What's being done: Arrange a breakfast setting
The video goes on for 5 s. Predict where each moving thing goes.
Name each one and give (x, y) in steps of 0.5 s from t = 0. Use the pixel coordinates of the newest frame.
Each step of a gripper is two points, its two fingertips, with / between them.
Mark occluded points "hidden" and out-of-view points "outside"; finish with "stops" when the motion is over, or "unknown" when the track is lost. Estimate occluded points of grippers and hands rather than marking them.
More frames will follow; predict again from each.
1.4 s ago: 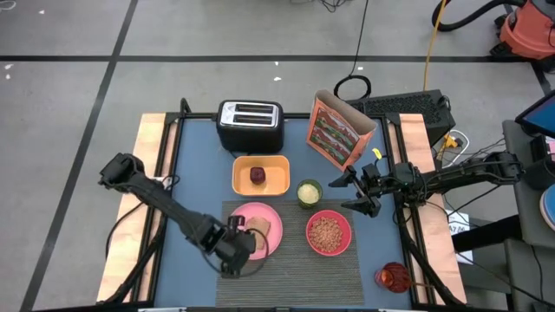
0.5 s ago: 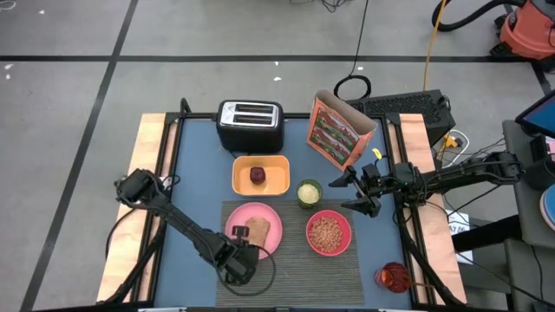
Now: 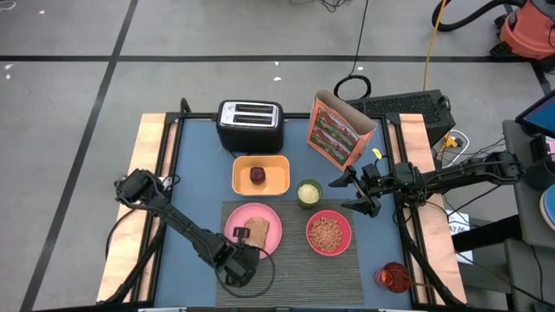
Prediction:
pink plate: (253, 231) (253, 241) (254, 251) (254, 262) stops
slice of toast: (255, 233) (255, 243) (256, 253) (256, 263) stops
robot's left gripper: (247, 256)/(247, 259) (246, 285)/(246, 287) (245, 288)/(245, 291) (246, 286)/(244, 293) (252, 283)/(251, 291) (269, 251)/(268, 258) (276, 217)/(277, 226) (272, 194)/(273, 214) (271, 177)/(275, 196) (257, 164)/(267, 179) (255, 165)/(265, 180)

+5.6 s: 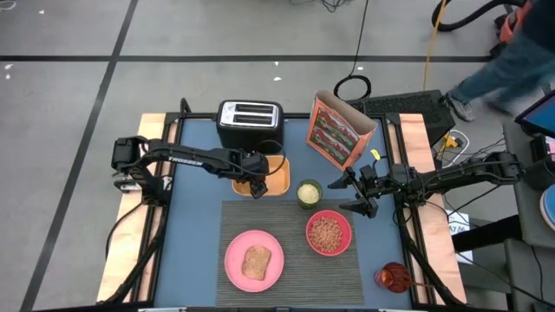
robot's left gripper: (250, 169)/(261, 183) (251, 170)/(260, 182) (252, 171)/(259, 181) (252, 171)/(259, 181) (253, 168)/(260, 178) (252, 172)/(259, 182) (250, 202)/(255, 214) (248, 208)/(254, 220) stops

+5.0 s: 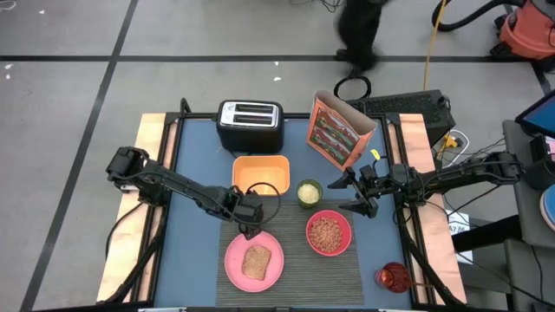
robot's right gripper: (339, 205)/(328, 187) (339, 205)/(328, 187) (344, 211)/(330, 196) (359, 220)/(340, 212) (363, 226)/(362, 222) (380, 246)/(394, 246) (396, 273)/(413, 267) (406, 292)/(422, 280) (414, 298)/(429, 284) (417, 298)/(427, 288) (420, 295)/(425, 290)

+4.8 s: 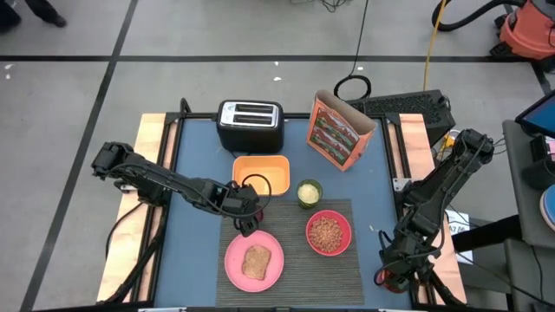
gold spoon: (406, 281) (406, 281) (407, 280) (410, 279) (417, 277) (422, 273) (398, 262) (361, 252) (321, 240) (303, 242) (300, 247)
robot's right gripper: (419, 296)/(426, 290) (421, 294)/(424, 291) (422, 293)/(423, 292) (426, 292)/(427, 291) (440, 285)/(441, 284) (450, 279)/(451, 278) (426, 272)/(427, 272) (382, 268)/(382, 268) (331, 263)/(331, 262) (310, 263)/(310, 262) (307, 271)/(307, 271)

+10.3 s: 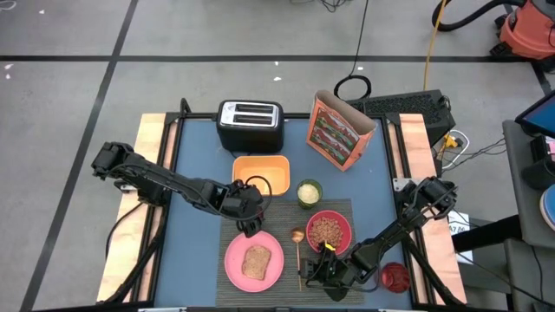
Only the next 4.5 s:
robot's left gripper: (256, 200)/(264, 219) (257, 199)/(265, 218) (260, 202)/(267, 223) (254, 202)/(256, 226) (225, 183)/(225, 210) (214, 180)/(215, 205) (210, 164)/(215, 186) (201, 140)/(213, 155) (214, 156)/(222, 172) (222, 174)/(223, 194)
robot's right gripper: (298, 273)/(302, 274) (298, 275)/(301, 275) (300, 275)/(302, 274) (314, 259)/(315, 257) (337, 237)/(335, 232) (354, 217)/(352, 212) (349, 191)/(348, 187) (339, 188)/(338, 184) (357, 174)/(356, 170) (365, 166)/(365, 163)

